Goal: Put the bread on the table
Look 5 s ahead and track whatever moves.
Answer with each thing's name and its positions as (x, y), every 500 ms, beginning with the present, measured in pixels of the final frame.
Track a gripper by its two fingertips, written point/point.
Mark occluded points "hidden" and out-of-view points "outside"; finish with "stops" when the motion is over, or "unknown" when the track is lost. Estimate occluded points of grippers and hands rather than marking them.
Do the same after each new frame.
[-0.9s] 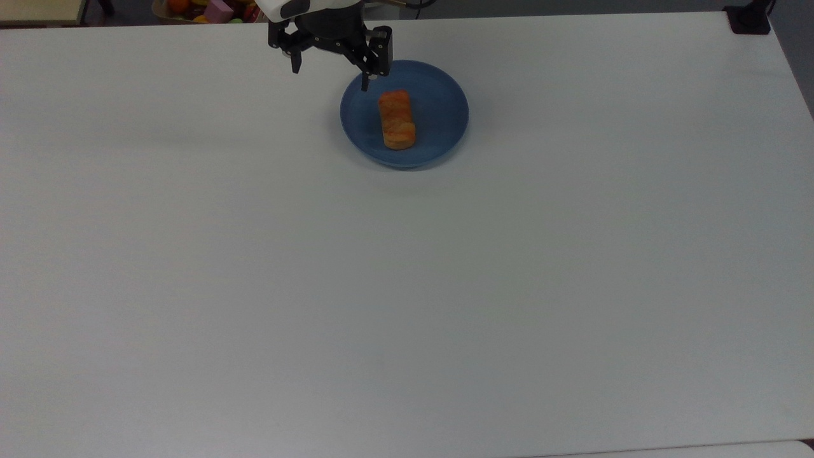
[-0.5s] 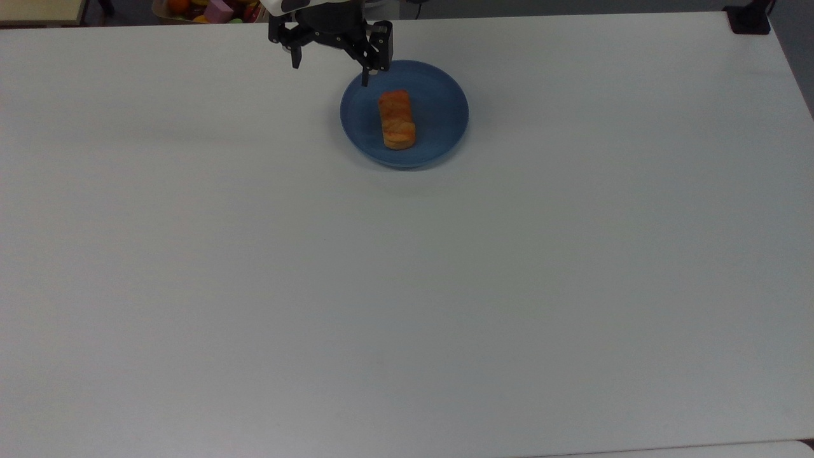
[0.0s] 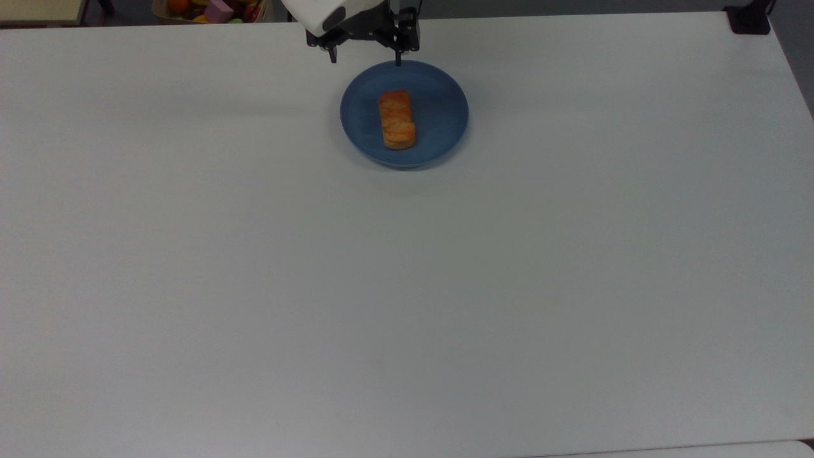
golden-brown bread loaf: (397, 120) (397, 120) (398, 118) (401, 112) (384, 99) (277, 95) (172, 145) (133, 206) (129, 218) stops
gripper: (336, 58)/(395, 61) (375, 96)/(426, 93) (386, 123)/(423, 121) (400, 127)/(411, 126) (382, 98)/(394, 99) (266, 88)/(279, 89) (159, 137)/(173, 139) (128, 210)/(143, 214) (105, 220)/(156, 232) (93, 201)/(150, 215) (154, 95)/(217, 105)

